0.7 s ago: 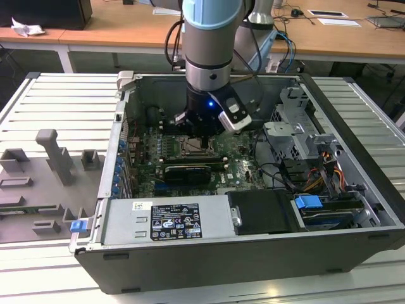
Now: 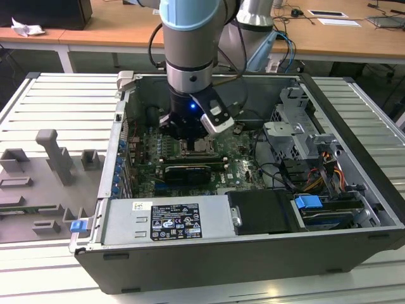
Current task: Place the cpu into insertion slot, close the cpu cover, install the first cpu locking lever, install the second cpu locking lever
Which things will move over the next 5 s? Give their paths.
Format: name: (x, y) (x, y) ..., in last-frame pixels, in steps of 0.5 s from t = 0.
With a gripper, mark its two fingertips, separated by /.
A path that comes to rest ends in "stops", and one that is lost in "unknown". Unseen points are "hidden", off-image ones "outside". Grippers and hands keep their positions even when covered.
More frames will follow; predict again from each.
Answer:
gripper: (191, 150)/(191, 150) (189, 153)/(189, 153) (186, 154)/(186, 154) (186, 156)/(186, 156) (185, 157)/(184, 157) (182, 159)/(182, 159) stops

